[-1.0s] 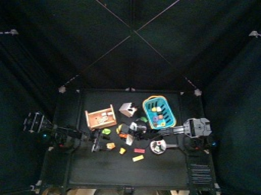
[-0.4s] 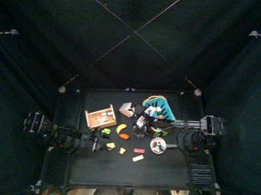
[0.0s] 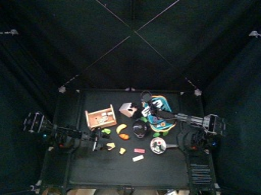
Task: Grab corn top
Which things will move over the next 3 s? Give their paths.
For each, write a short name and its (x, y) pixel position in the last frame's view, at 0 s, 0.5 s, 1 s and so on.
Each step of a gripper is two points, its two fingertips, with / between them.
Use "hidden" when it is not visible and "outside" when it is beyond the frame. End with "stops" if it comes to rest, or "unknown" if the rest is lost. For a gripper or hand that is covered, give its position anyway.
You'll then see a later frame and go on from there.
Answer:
right gripper: (144, 111)/(154, 104) (150, 114)/(159, 107) (152, 114)/(160, 108) (152, 113)/(159, 108) (153, 112)/(159, 109) stops

